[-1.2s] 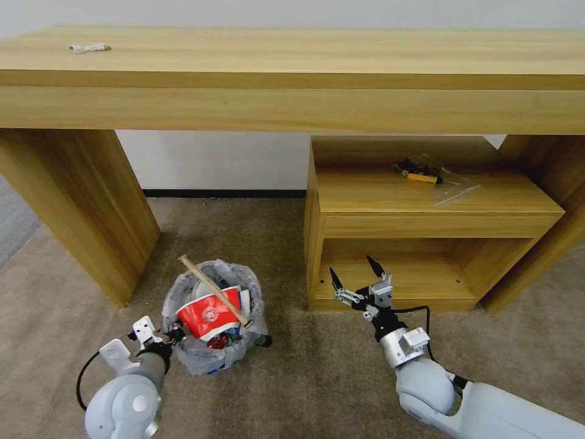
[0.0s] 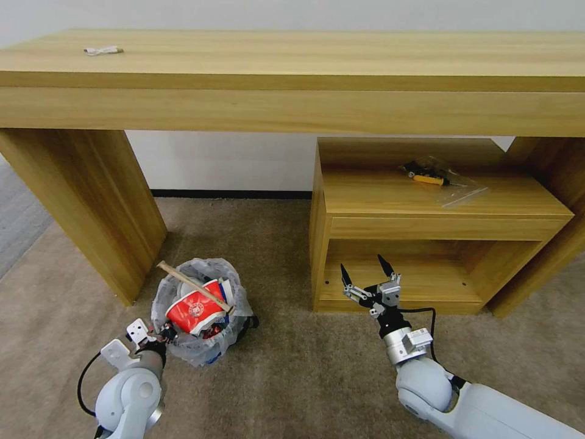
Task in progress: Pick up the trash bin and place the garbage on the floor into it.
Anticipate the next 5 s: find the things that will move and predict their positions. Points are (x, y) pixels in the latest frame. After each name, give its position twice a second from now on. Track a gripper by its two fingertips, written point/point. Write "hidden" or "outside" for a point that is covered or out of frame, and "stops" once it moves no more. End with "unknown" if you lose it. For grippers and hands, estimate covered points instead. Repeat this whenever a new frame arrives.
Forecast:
plastic-lined trash bin: (203, 312) (203, 310) (204, 306) (207, 302) (209, 296) (212, 290) stops
robot's left gripper: (177, 330)/(177, 330) (172, 339)/(188, 327) (164, 344)/(192, 323) (170, 334)/(186, 322) (162, 334)/(192, 312) (160, 324)/(190, 303) (159, 315)/(188, 294) (150, 308)/(181, 287) (142, 300)/(175, 279) (132, 294)/(170, 276) (132, 293)/(173, 277)
robot's right gripper: (380, 257)/(343, 267) (377, 259)/(340, 269) (375, 258)/(338, 269) (373, 259)/(336, 270) (372, 261)/(335, 272) (371, 262)/(334, 274) (371, 261)/(334, 272) (386, 244)/(348, 251) (412, 222)/(373, 222) (418, 234)/(380, 226) (416, 244)/(378, 234)

